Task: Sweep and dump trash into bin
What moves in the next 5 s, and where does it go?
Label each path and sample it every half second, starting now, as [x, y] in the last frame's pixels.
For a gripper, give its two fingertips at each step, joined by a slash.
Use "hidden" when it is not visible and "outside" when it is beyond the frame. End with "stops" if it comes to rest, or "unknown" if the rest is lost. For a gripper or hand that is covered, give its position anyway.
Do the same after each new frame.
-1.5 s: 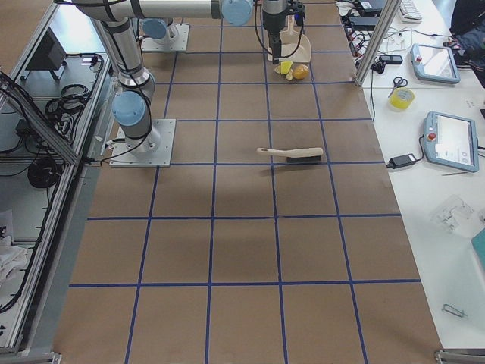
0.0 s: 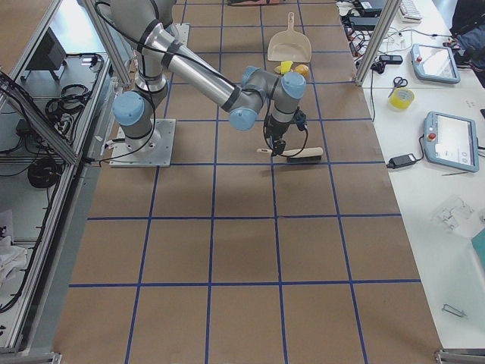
beige hand brush with black bristles: [293, 155] [293, 155] [293, 155] [293, 151] [294, 145] [295, 138] [292, 117] [288, 89] [286, 84] [284, 79] [282, 74]
robot's left gripper: [283, 4]/[269, 6] [296, 9]/[280, 9] [297, 17]/[282, 17] [294, 22]/[280, 21] [294, 26]/[280, 24] [292, 27]/[281, 26] stops
robot's right gripper: [267, 139]/[273, 156] [264, 144]/[270, 160] [263, 147]/[267, 159] [264, 151]/[266, 156] [266, 148]/[267, 153] [268, 138]/[268, 143] [268, 111]/[268, 116] [262, 84]/[262, 88] [257, 76]/[257, 79] [255, 70]/[254, 74] [255, 66]/[255, 69]

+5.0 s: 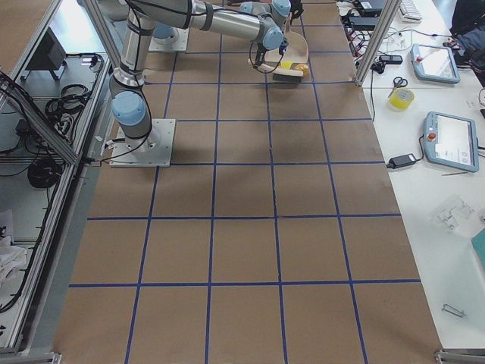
beige hand brush with black bristles: [282, 74] [283, 69] [283, 62] [284, 53] [285, 43] [289, 45] [295, 57] [302, 68] [299, 103] [297, 130] [296, 141]
beige dustpan: [287, 43] [287, 43] [287, 43] [287, 43] [287, 43] [288, 43] [289, 41] [290, 40] [285, 23] [282, 11] hidden
yellow sponge piece: [286, 65] [285, 61] [285, 55] [284, 51] [283, 49] [283, 48] [286, 48] [289, 48] [282, 27] [277, 12] hidden
orange-brown bun: [301, 71] [301, 67] [302, 61] [301, 55] [299, 49] [299, 46] [299, 45] [299, 44] [294, 26] [291, 14] hidden
pale yellow croissant: hidden hidden hidden hidden [283, 54] [284, 53] [286, 52] [287, 51] [282, 33] [278, 20] hidden
robot's left gripper: [290, 26]/[284, 26] [290, 26]/[284, 26] [290, 27]/[284, 26] [290, 27]/[284, 26] [290, 27]/[284, 26] [290, 26]/[284, 26] [290, 27]/[285, 26] [291, 24]/[286, 24] [288, 13]/[283, 12] outside outside
robot's right gripper: [256, 65]/[255, 69] [257, 61]/[256, 65] [258, 54]/[258, 58] [257, 47]/[256, 51] [258, 38]/[257, 42] [259, 32]/[258, 36] [260, 44]/[260, 48] [274, 57]/[273, 61] [279, 89]/[278, 94] [267, 132]/[267, 137] [268, 147]/[268, 152]

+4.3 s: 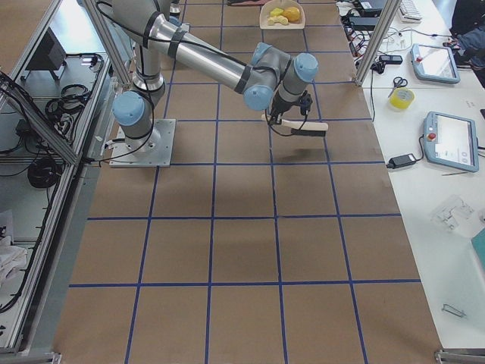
beige hand brush with black bristles: [298, 127] [296, 137] [295, 148] [294, 154] stops
robot's right gripper: [270, 120]/[270, 126] [267, 144]/[267, 149] [268, 148]/[268, 153] [268, 149]/[268, 154] [267, 149]/[267, 156] [267, 149]/[267, 156] [273, 147]/[273, 159] [281, 131]/[281, 150] [279, 108]/[279, 127] [283, 82]/[281, 100] [279, 53]/[276, 69]

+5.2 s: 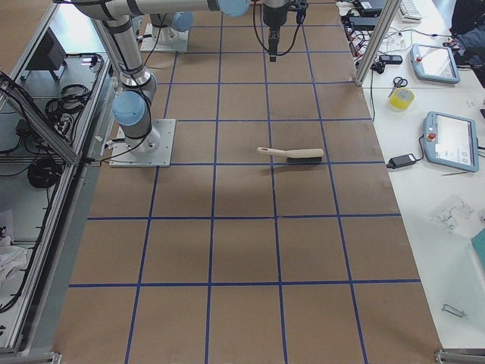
robot's right gripper: [275, 46]/[273, 61] [269, 39]/[268, 55] [265, 41]/[265, 56] [263, 42]/[264, 57] [258, 44]/[260, 59] [257, 44]/[259, 59] [260, 43]/[262, 59] [265, 42]/[267, 58] stops

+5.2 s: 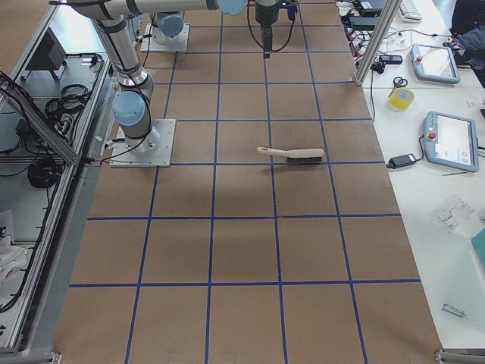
beige dustpan: hidden hidden hidden [289, 28] [289, 35] [289, 37] [289, 39] [289, 41] stops
robot's left gripper: outside outside outside [295, 13]/[290, 12] [295, 19]/[290, 18] [294, 22]/[289, 21] [293, 23]/[288, 22] [293, 24]/[288, 23] [292, 26]/[287, 25] [292, 25]/[285, 25] [295, 18]/[287, 19]

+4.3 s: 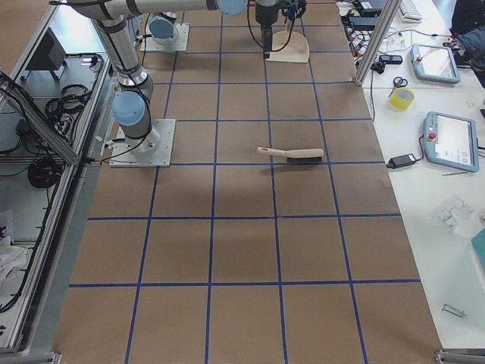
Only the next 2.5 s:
robot's left gripper: [291, 26]/[285, 25] [294, 21]/[286, 20] [296, 12]/[287, 14] outside outside outside

